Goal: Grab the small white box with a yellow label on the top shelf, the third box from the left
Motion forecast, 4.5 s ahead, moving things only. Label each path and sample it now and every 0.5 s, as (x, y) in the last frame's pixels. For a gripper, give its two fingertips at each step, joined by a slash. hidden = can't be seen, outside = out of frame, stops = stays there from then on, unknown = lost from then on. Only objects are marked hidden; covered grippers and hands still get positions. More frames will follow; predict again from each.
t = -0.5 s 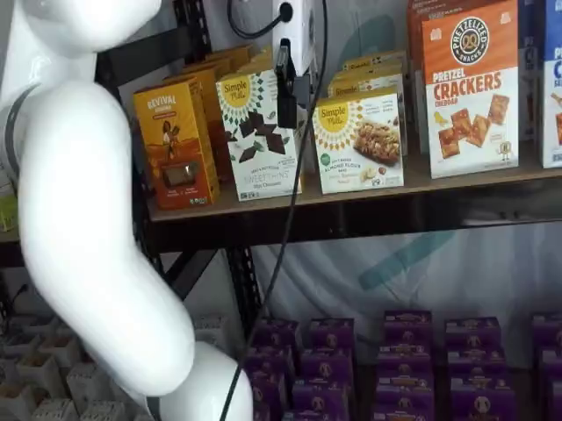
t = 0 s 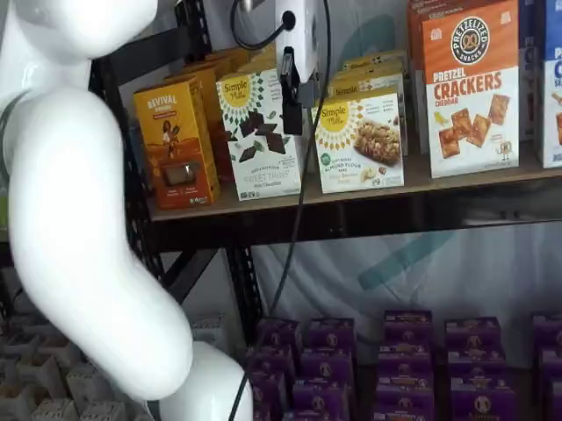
white and yellow almond flour bar box: (358, 140) (358, 140) (358, 140) (358, 140) (358, 140) (358, 140) (358, 140) (359, 140) (350, 144) (343, 146)
gripper: (293, 132)/(306, 107) (313, 116)/(322, 80) (332, 126)/(339, 96) (334, 128)/(341, 105) (337, 134)/(344, 113) (339, 137)/(345, 119) (340, 136)/(345, 122) (342, 136)/(346, 124) (338, 136)/(341, 127) (320, 137)/(324, 129)

